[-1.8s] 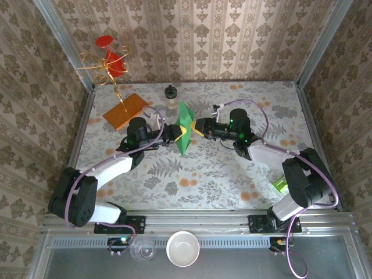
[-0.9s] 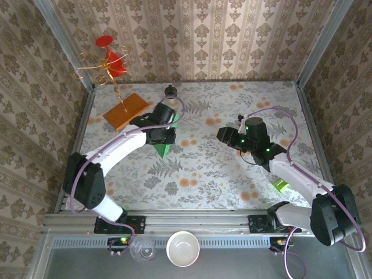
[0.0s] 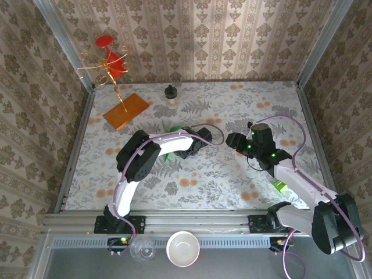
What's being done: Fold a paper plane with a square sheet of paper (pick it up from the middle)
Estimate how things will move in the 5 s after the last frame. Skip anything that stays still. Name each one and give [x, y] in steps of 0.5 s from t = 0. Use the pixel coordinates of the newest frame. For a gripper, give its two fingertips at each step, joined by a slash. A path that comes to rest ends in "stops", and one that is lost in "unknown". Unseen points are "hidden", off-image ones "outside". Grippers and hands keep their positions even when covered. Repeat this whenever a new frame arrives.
green paper: [170, 141] [173, 143] [175, 146] [178, 149] [178, 149] [178, 148] [178, 148] [179, 148] [187, 152] [191, 154] [191, 154]
robot's left gripper: [171, 145]/[172, 146] [171, 146]/[174, 149] [176, 148]/[182, 151] [187, 155]/[198, 158] [176, 152]/[186, 151] [168, 153]/[178, 150] [167, 149]/[177, 146] [169, 151]/[176, 148] [181, 159]/[187, 155] stops
robot's right gripper: [229, 138]/[236, 142] [229, 138]/[237, 142] [232, 138]/[240, 143] [233, 139]/[243, 145] [230, 142]/[240, 148] [229, 142]/[238, 148] [222, 145]/[231, 151] [202, 151]/[211, 156] [199, 158]/[206, 164] [196, 160]/[201, 164] [196, 158]/[201, 162]

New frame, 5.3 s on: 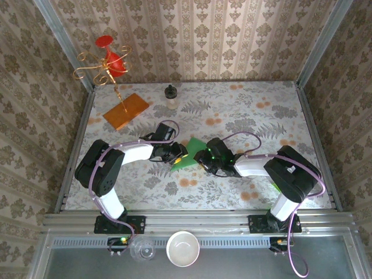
green paper: [191, 154] [192, 152] [192, 149] [196, 147] [196, 146] [195, 146] [195, 147] [194, 148] [195, 149] stops
robot's left gripper: [181, 159]/[186, 155] [180, 159]/[186, 154] [175, 153]/[185, 148] [176, 151]/[189, 155] [183, 151]/[191, 158] [186, 150]/[192, 156] [188, 153]/[192, 156] [189, 154]/[190, 155] [191, 154]/[191, 154] stops
robot's right gripper: [196, 158]/[201, 162] [194, 156]/[196, 159] [198, 154]/[198, 154] [201, 149]/[202, 149] [198, 145]/[199, 146] [198, 148]/[198, 148] [197, 147]/[199, 149] [205, 139]/[213, 149] [208, 145]/[218, 152] [204, 151]/[215, 157] [199, 147]/[210, 152]

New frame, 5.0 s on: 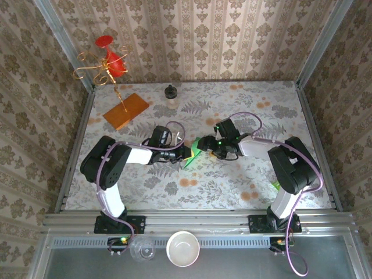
robot's left gripper: [193, 155]/[194, 155] [194, 157]/[194, 157] [194, 157]/[195, 156] [192, 157]/[195, 156] [185, 156]/[191, 153] [184, 164]/[191, 163] [184, 166]/[189, 165] [185, 166]/[188, 165] [185, 166]/[188, 165] [184, 165]/[187, 165] [187, 158]/[190, 157]

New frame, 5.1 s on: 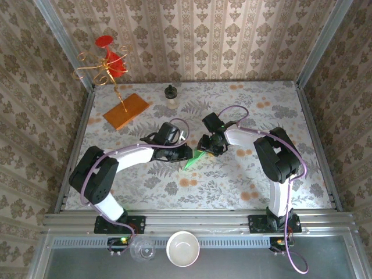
robot's right gripper: [201, 151]/[210, 154] [201, 151]/[210, 154] [201, 151]/[210, 154] [202, 151]/[210, 154] [201, 150]/[209, 153] [204, 146]/[212, 150] [195, 149]/[197, 150] [197, 151]/[200, 152] stops

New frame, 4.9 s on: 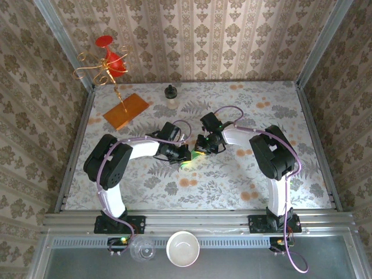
robot's left gripper: [191, 160]/[191, 160] [188, 161]/[189, 161] [182, 168]/[183, 168] [184, 164]/[184, 164] [188, 162]/[188, 162] [187, 162]/[187, 162] [186, 162]/[187, 162] [189, 157]/[189, 156] stops
robot's right gripper: [198, 151]/[200, 151] [198, 151]/[201, 151] [198, 151]/[201, 152] [197, 151]/[199, 152] [195, 153]/[197, 153] [196, 146]/[198, 147] [196, 147]/[199, 147] [197, 148]/[199, 148] [198, 146]/[200, 146] [196, 151]/[198, 152] [209, 143]/[210, 144]

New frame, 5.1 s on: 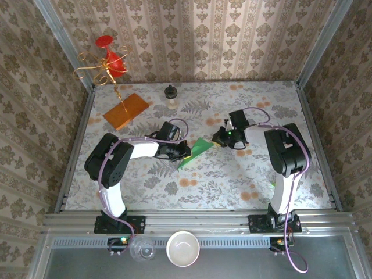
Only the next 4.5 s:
green paper: [196, 151] [196, 151] [196, 151] [195, 152] [194, 153] [192, 155] [190, 155] stops
robot's left gripper: [190, 155]/[190, 155] [182, 145]/[187, 142] [146, 151]/[160, 143] [141, 153]/[157, 145] [143, 154]/[159, 145] [145, 154]/[160, 145] [154, 154]/[167, 146] [166, 161]/[175, 156] [178, 157]/[181, 155] [178, 155]/[178, 155]
robot's right gripper: [214, 140]/[215, 141] [218, 134]/[225, 138] [198, 149]/[212, 153] [192, 149]/[205, 155] [198, 152]/[204, 156] [199, 152]/[200, 152] [190, 149]/[190, 149] [196, 154]/[196, 154] [197, 154]/[197, 154] [200, 153]/[200, 154]

